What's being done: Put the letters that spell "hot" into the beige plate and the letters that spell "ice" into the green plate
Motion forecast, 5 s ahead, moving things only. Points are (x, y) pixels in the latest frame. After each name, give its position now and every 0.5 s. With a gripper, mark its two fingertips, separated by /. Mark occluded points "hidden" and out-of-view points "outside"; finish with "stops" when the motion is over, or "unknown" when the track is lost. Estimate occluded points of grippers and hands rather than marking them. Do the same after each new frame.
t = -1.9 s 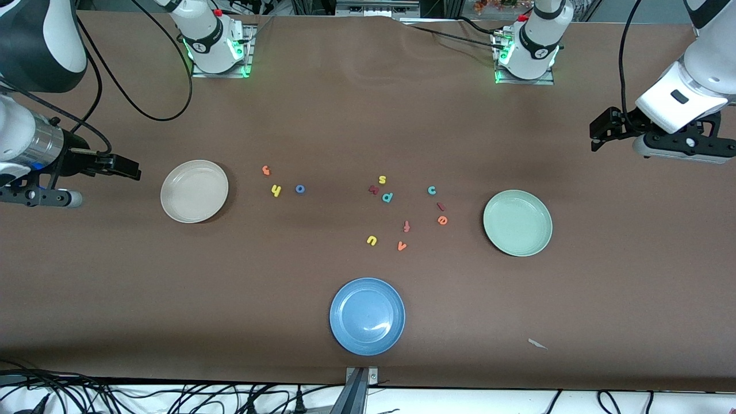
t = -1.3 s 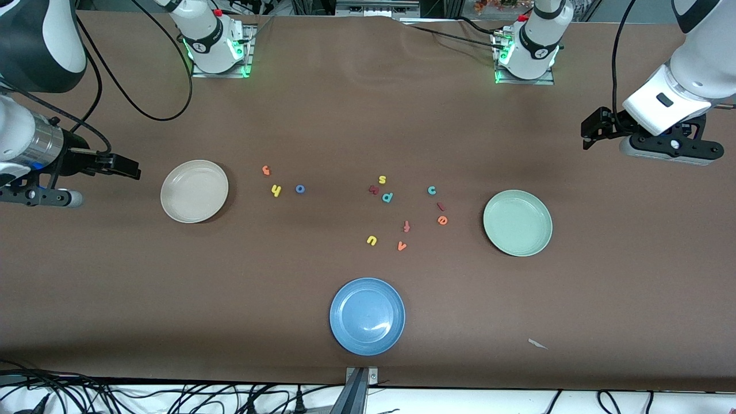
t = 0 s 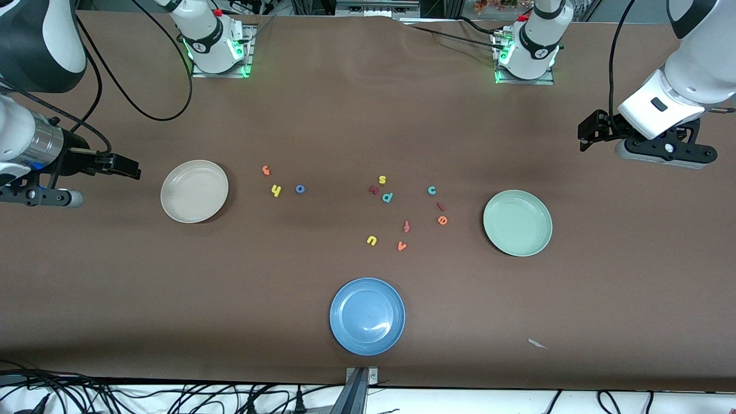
robot's left gripper: (583, 146)/(630, 153) (583, 146)/(629, 153) (583, 146)/(629, 153) (583, 146)/(629, 153) (583, 146)/(629, 153) (583, 146)/(629, 153) (583, 146)/(629, 153) (583, 146)/(629, 153) (583, 147)/(629, 154) (550, 162)/(592, 171) (520, 192)/(557, 202)

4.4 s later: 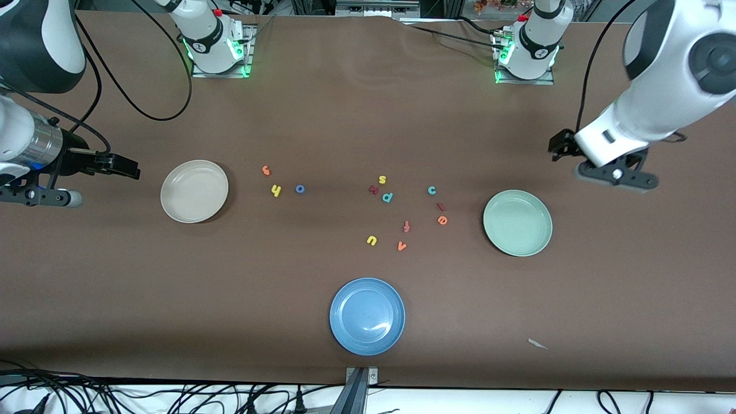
robot's left gripper: (555, 158)/(597, 166) (525, 188)/(563, 197) (487, 209)/(521, 219) (459, 210)/(492, 208) (435, 212)/(463, 207) (430, 210)/(446, 207) (439, 208)/(443, 207) (438, 206)/(441, 206) (461, 211)/(464, 210) (509, 225)/(513, 225) (523, 227)/(526, 228)
robot's right gripper: (97, 172)/(137, 175) (97, 172)/(137, 175) (97, 172)/(137, 175) (142, 168)/(182, 172) (198, 177)/(235, 179) (238, 176)/(270, 171) (249, 171)/(277, 161) (256, 173)/(276, 165) stops

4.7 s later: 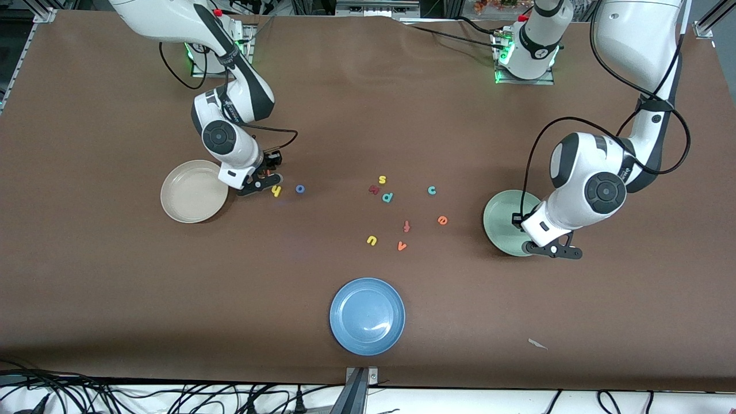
robot's left gripper: (523, 227)/(527, 228) (522, 227)/(526, 228) (531, 229)/(534, 230) (528, 229)/(532, 230) (524, 233)/(528, 235) (515, 231)/(524, 235) (495, 228)/(524, 243) (465, 219)/(492, 238) (434, 208)/(457, 229) (434, 213)/(455, 234) (438, 215)/(451, 227)
robot's right gripper: (260, 172)/(273, 167) (261, 172)/(270, 169) (261, 173)/(270, 170) (263, 173)/(268, 171) (261, 175)/(266, 174) (215, 177)/(221, 176) (173, 181)/(178, 181) (176, 184)/(183, 184) (172, 186)/(196, 185) (218, 184)/(243, 184) (257, 187)/(280, 194)

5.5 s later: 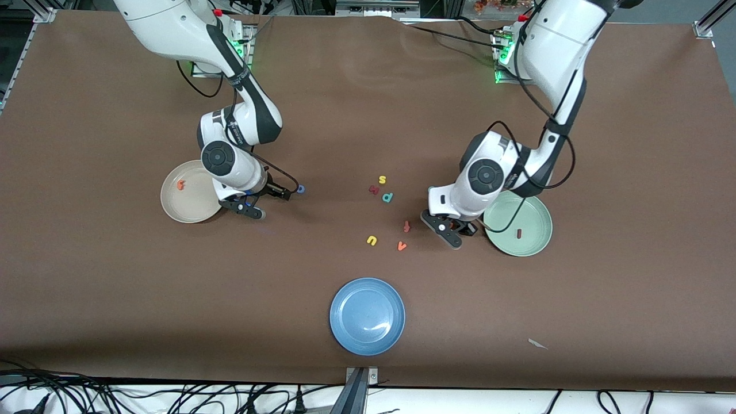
robot's left gripper: (447, 221)/(453, 227) (485, 218)/(492, 225) (508, 217)/(514, 224) (501, 214)/(513, 228) (485, 204)/(506, 227) (449, 194)/(475, 209) (425, 183)/(452, 194) (425, 183)/(443, 192) (429, 187)/(440, 193) (429, 190)/(437, 194) (454, 199)/(462, 204)
robot's right gripper: (263, 187)/(285, 196) (270, 189)/(283, 194) (274, 190)/(281, 193) (250, 189)/(258, 191) (194, 181)/(202, 182) (194, 177)/(203, 178) (188, 182)/(217, 186) (248, 182)/(277, 190) (285, 188)/(312, 195) stops

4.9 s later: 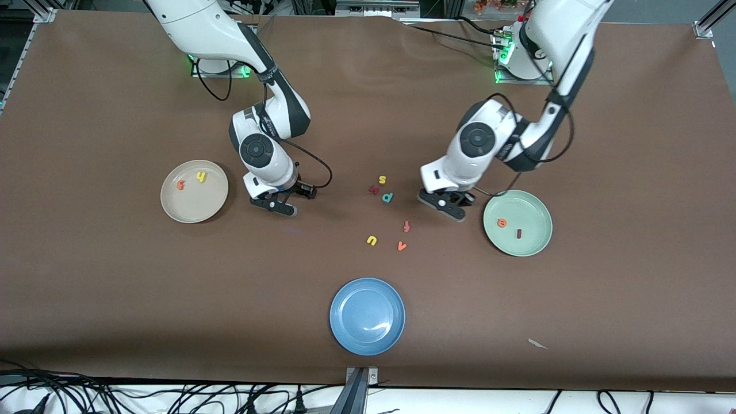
robot's left gripper: (440, 198)/(448, 202) (500, 209)/(507, 215) (524, 206)/(530, 213) (512, 206)/(523, 220) (511, 198)/(535, 221) (529, 180)/(564, 196) (564, 155)/(609, 166) (592, 146)/(638, 155) (595, 147)/(641, 155) (594, 145)/(641, 153) (598, 142)/(646, 151)
robot's right gripper: (289, 189)/(309, 195) (292, 189)/(306, 193) (293, 190)/(304, 193) (294, 190)/(302, 192) (293, 187)/(301, 189) (233, 188)/(243, 190) (186, 197)/(196, 197) (192, 197)/(201, 197) (184, 200)/(205, 200) (149, 201)/(180, 201) (105, 180)/(142, 182)

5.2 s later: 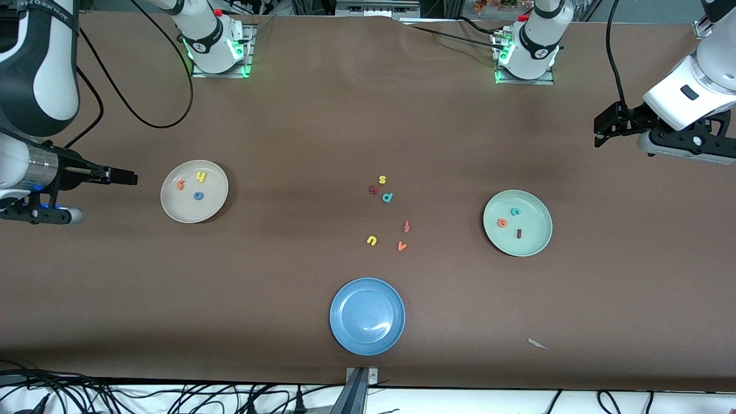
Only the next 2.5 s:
robot's right gripper: (97, 176)/(135, 180) (93, 172)/(131, 178) (82, 174)/(122, 179) (77, 172)/(118, 175) (79, 172)/(120, 176) (67, 172)/(108, 178)

